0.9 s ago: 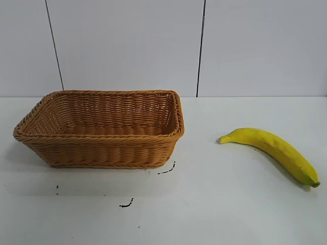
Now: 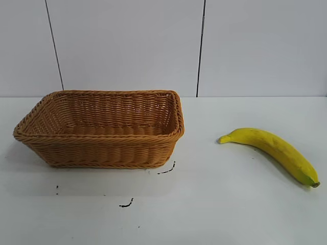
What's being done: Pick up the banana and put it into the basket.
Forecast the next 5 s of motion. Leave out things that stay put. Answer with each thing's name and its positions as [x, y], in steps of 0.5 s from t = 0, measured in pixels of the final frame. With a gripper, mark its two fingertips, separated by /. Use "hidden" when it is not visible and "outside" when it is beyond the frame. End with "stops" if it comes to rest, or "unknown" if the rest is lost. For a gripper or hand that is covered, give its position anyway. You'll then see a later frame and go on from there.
yellow banana: [276, 150] [276, 150] [276, 150] [276, 150] [276, 150] [272, 150] [267, 102] [218, 62] [136, 61] [101, 95] [103, 114]
robot's right gripper: outside outside [313, 68]/outside [274, 106]/[298, 98] [258, 149]/[281, 143] [265, 152]/[276, 149] [268, 110]/[280, 108] [213, 53]/[223, 50] [128, 60]/[136, 53] [99, 103]/[106, 94] [99, 117]/[107, 105]

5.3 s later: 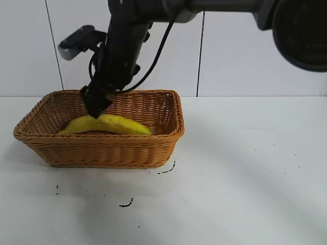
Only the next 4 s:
robot's right gripper: [94, 112]/[111, 94] [137, 58]/[163, 53] [247, 56]/[273, 55] [278, 58]/[307, 58] [324, 67]/outside outside outside stops

